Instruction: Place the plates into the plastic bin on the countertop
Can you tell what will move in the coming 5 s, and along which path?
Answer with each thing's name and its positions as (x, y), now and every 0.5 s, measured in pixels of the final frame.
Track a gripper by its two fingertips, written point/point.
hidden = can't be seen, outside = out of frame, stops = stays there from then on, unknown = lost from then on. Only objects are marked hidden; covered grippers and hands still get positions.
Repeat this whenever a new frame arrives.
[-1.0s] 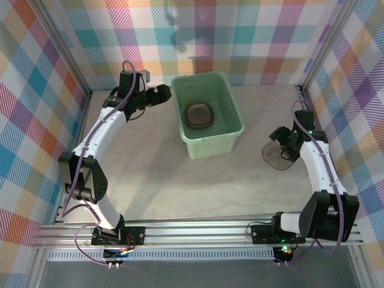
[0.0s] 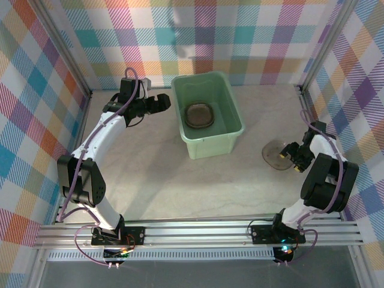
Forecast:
translucent gray plate: (278, 155) (277, 155) (277, 154) (277, 153) (280, 150) (287, 118) (251, 85) (217, 88) (205, 102) (201, 111) (199, 114)
robot's left gripper: (151, 106)/(168, 102) (150, 106)/(167, 102) (150, 106)/(167, 102) (150, 104)/(167, 100) (150, 99)/(167, 95) (150, 95)/(167, 91) (143, 96)/(160, 91) (140, 100)/(157, 93) (137, 105)/(153, 98) (133, 105)/(149, 97) (133, 108)/(148, 100)
robot's right gripper: (284, 157)/(294, 167) (284, 161)/(292, 167) (286, 163)/(291, 167) (288, 162)/(290, 163) (294, 158)/(294, 158) (299, 131)/(299, 131) (260, 97)/(260, 97) (225, 99)/(225, 99) (213, 108)/(213, 108) (208, 115)/(208, 115) (207, 123)/(207, 123)

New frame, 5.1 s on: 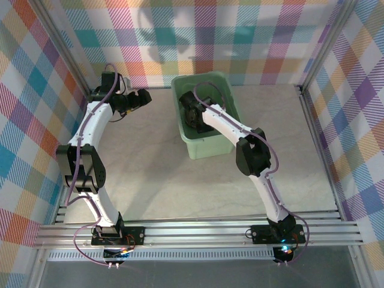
robot's left gripper: (133, 108)/(148, 100) (131, 108)/(147, 100) (132, 108)/(147, 99) (134, 107)/(148, 98) (142, 107)/(157, 98) (146, 103)/(161, 95) (127, 118)/(145, 113) (118, 145)/(138, 142) (120, 143)/(140, 141) (119, 140)/(140, 138) (121, 142)/(142, 140)
robot's right gripper: (206, 123)/(206, 123) (202, 125)/(202, 125) (200, 119)/(202, 128) (200, 113)/(207, 132) (204, 104)/(215, 122) (210, 79)/(227, 92) (262, 99)/(284, 107) (260, 145)/(281, 149) (254, 143)/(274, 144) (252, 139)/(272, 139) (252, 139)/(271, 139)

